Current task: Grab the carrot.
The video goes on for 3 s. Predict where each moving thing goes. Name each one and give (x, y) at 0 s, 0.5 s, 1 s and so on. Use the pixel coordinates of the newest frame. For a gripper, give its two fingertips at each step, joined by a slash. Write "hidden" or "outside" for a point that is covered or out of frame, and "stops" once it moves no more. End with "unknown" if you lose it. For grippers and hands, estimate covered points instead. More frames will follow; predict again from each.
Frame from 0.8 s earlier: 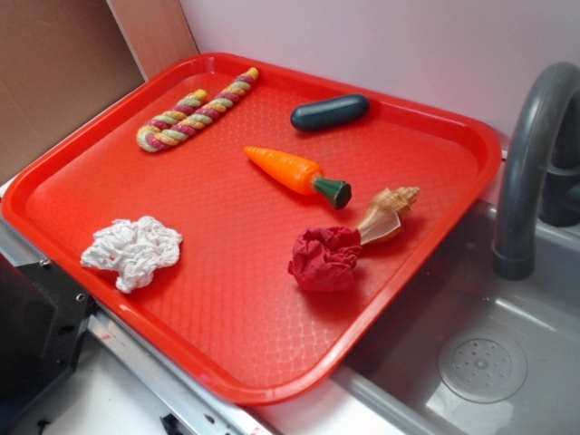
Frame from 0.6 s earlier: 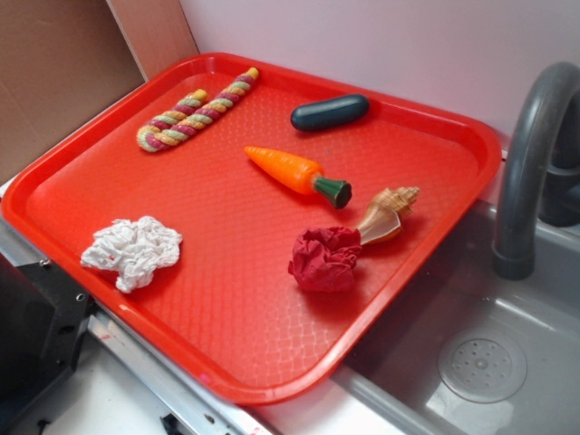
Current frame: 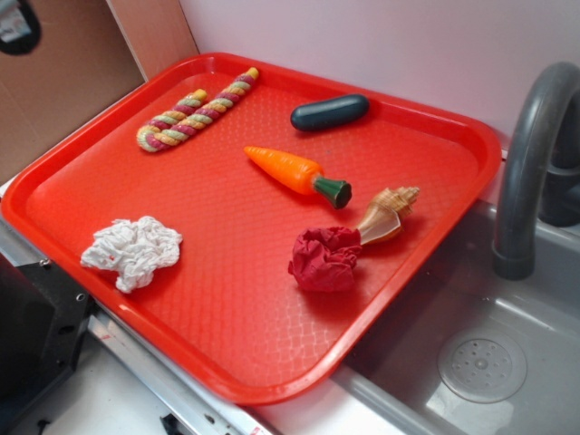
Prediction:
orange toy carrot: (296, 174) (296, 174) (296, 174) (297, 174) (276, 156) (210, 104) (138, 54)
robot's right gripper: (38, 2)/(49, 38) (200, 39)/(172, 98) (284, 96)/(245, 149) (310, 145)/(270, 187) (310, 174)/(283, 206) (217, 103)/(211, 139) (122, 42)/(147, 69)

